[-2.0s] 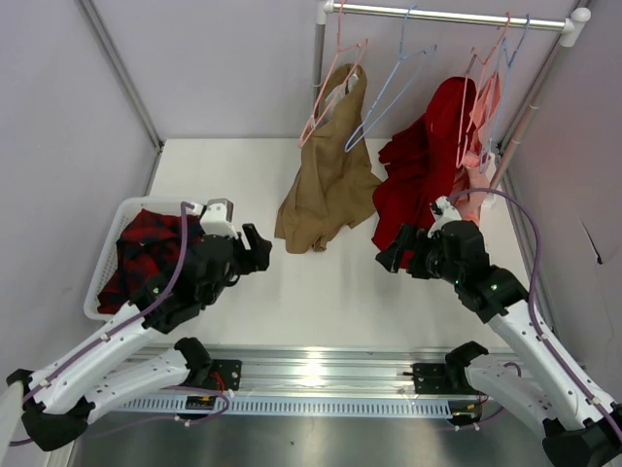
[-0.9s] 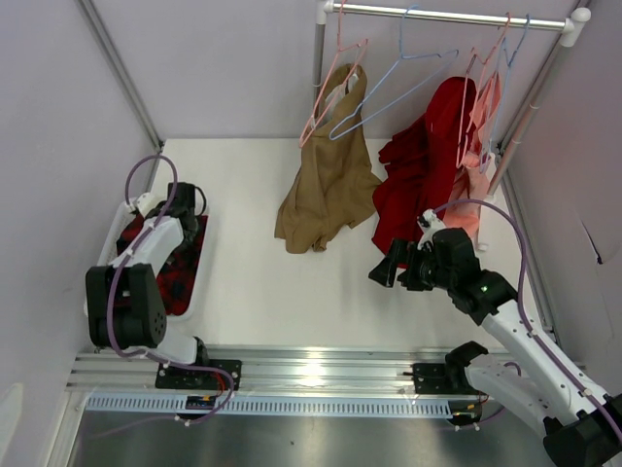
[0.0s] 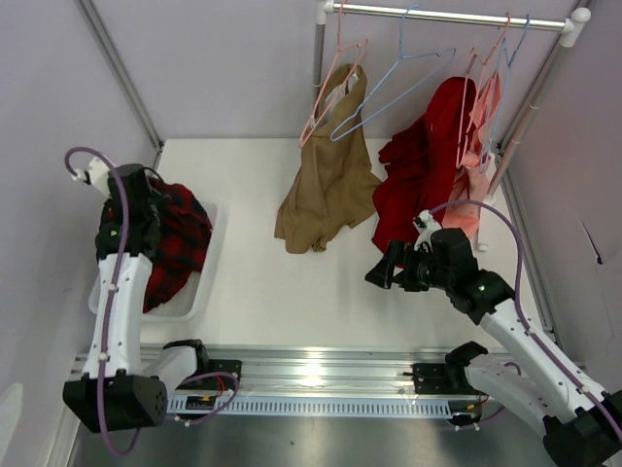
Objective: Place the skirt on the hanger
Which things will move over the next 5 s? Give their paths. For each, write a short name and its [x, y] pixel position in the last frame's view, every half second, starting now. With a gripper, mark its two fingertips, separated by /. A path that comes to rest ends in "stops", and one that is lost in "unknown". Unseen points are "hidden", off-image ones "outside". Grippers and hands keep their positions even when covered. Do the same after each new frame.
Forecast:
red and black plaid skirt: [157, 245] [152, 172] [206, 185] [268, 235] [294, 257] [304, 264] [309, 268] [309, 268] [309, 268] [308, 265] [314, 263]
robot's left gripper: [151, 197]/[151, 197] [127, 117]/[127, 117] [196, 123]/[196, 123] [288, 193]/[288, 193] [353, 265]/[366, 270] [323, 248]/[346, 254] [260, 299]/[280, 299] [262, 306]/[285, 306] [263, 295]/[283, 296] [270, 284]/[273, 285] [274, 262]/[274, 262]
robot's right gripper: [367, 277]/[392, 279] [363, 272]/[388, 273] [367, 262]/[393, 263] [372, 259]/[399, 261] [383, 263]/[413, 266] [377, 280]/[405, 283] [353, 300]/[379, 295] [363, 293]/[391, 289] [367, 290]/[387, 289] [374, 286]/[377, 285] [383, 266]/[383, 266]

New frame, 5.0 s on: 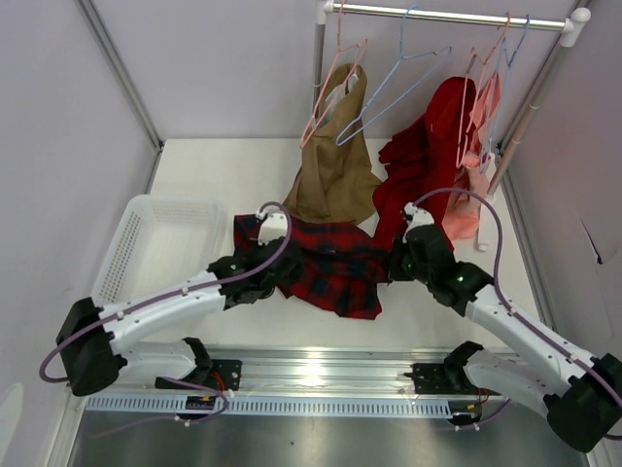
red and black plaid skirt: [315, 263] [319, 237] [326, 260] [328, 267] [330, 267] [330, 267] [330, 267] [330, 266] [330, 262] [332, 261] [336, 260]
robot's left gripper: [275, 259]/[275, 259] [262, 209]/[262, 209] [269, 248]/[269, 248] [278, 302]/[278, 302] [282, 295]/[282, 295] stops
robot's right gripper: [384, 263]/[384, 263] [403, 196]/[403, 196] [392, 244]/[392, 244] [382, 299]/[395, 300] [385, 297]/[407, 302] [392, 303]/[410, 310] [394, 298]/[413, 308] [386, 308]/[406, 318] [388, 297]/[400, 304] [390, 286]/[409, 296] [402, 280]/[402, 280]

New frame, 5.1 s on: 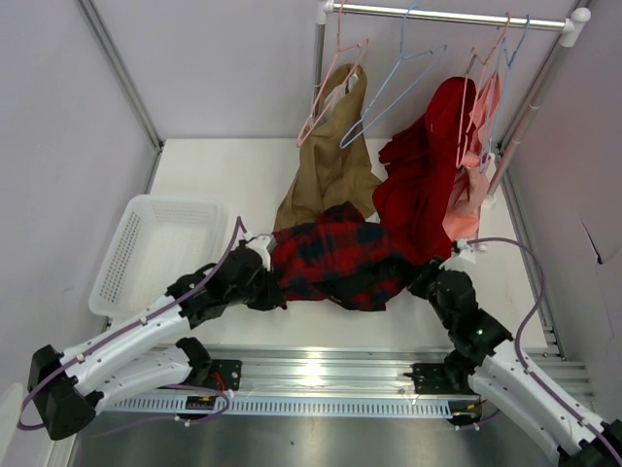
red and black plaid skirt: [337, 260] [334, 271] [328, 271] [327, 269] [330, 267] [335, 267] [338, 266] [342, 270] [346, 268] [348, 277] [350, 284]
robot's left gripper: [283, 299]/[284, 299] [281, 299]/[295, 301] [304, 315]/[324, 327] [303, 302]/[329, 313] [296, 301]/[322, 310] [273, 291]/[287, 292] [279, 274]/[279, 274] [314, 262]/[314, 262] [333, 238]/[333, 238] [323, 249]/[323, 249] [321, 278]/[321, 278]
robot's right gripper: [405, 267]/[405, 267] [409, 258]/[409, 258] [402, 260]/[402, 260] [403, 257]/[403, 257] [406, 255]/[406, 255] [412, 255]/[412, 255] [406, 252]/[406, 252] [406, 251]/[406, 251] [419, 230]/[419, 230] [412, 227]/[412, 227] [391, 273]/[391, 273]

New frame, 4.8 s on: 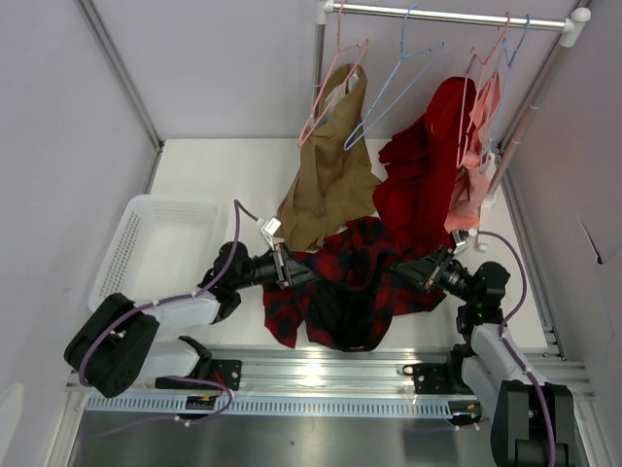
robot's left gripper: [322, 275]/[322, 275] [310, 282]/[313, 281] [300, 272]/[312, 271] [286, 266]/[303, 267] [288, 257]/[304, 259] [285, 251]/[302, 255] [282, 251]/[298, 255] stops
robot's right gripper: [393, 265]/[393, 265] [393, 288]/[393, 288] [385, 283]/[389, 284] [391, 277]/[403, 281] [392, 266]/[410, 271] [374, 242]/[394, 244] [372, 106]/[403, 114] [373, 88]/[401, 97] [393, 91]/[411, 96] [401, 85]/[413, 87] [400, 87]/[408, 89]

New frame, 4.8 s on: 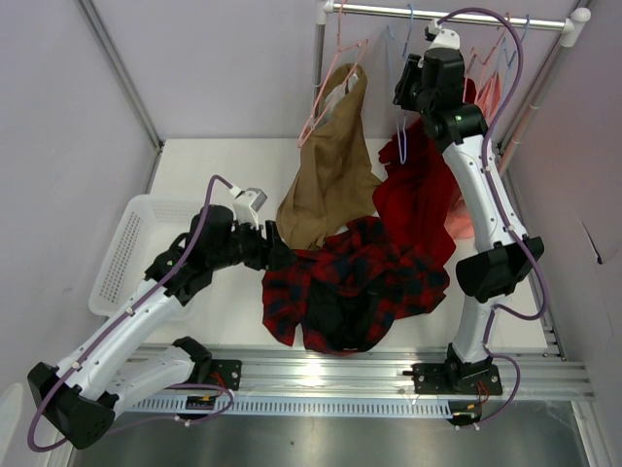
light blue wire hanger: [401, 85] [404, 88] [407, 83] [414, 77] [424, 95] [393, 205] [386, 274] [390, 313] [390, 323] stops
robot's left gripper: [279, 250]/[295, 255] [277, 252]/[294, 257] [275, 253]/[292, 258] [274, 251]/[291, 256] [274, 249]/[290, 255] [274, 261]/[286, 265] [284, 280]/[290, 282] [283, 278]/[290, 281] [289, 279]/[295, 281] [294, 279]/[299, 281] [297, 281]/[302, 283]
robot's right gripper: [399, 88]/[408, 89] [401, 84]/[408, 85] [406, 76]/[406, 76] [412, 69]/[412, 69] [422, 84]/[422, 84] [394, 195]/[394, 195] [389, 271]/[389, 271] [393, 312]/[393, 312] [390, 321]/[390, 321] stops

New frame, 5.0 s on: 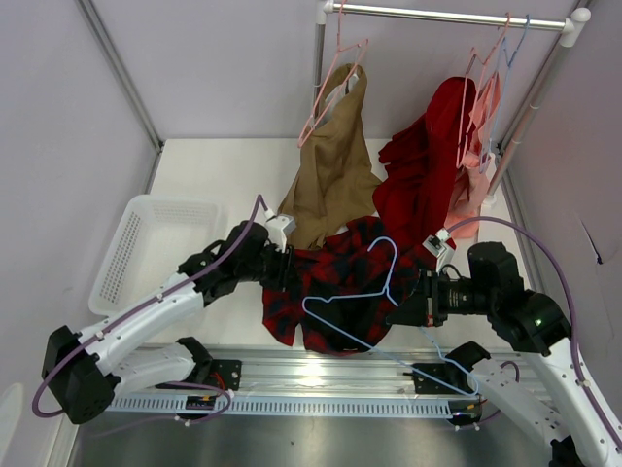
light blue wire hanger: [388, 322] [388, 323] [388, 323] [386, 318] [380, 316] [373, 315] [368, 315] [361, 316] [355, 315] [348, 312] [347, 311]
robot's left gripper: [297, 281]/[302, 283] [300, 280]/[305, 282] [302, 282]/[305, 283] [306, 286]/[307, 287] [307, 288]/[307, 288] [306, 289]/[306, 289] [303, 290]/[303, 290] [299, 279]/[301, 280] [296, 276]/[309, 282] [311, 274]/[328, 285] [330, 272]/[347, 284]
robot's right gripper: [388, 318]/[388, 318] [388, 320]/[388, 320] [388, 320]/[388, 320] [386, 316]/[386, 316] [382, 314]/[382, 314] [375, 311]/[375, 311] [368, 313]/[368, 313] [364, 315]/[364, 315] [358, 313]/[358, 313] [352, 308]/[352, 308] [351, 307]/[351, 307]

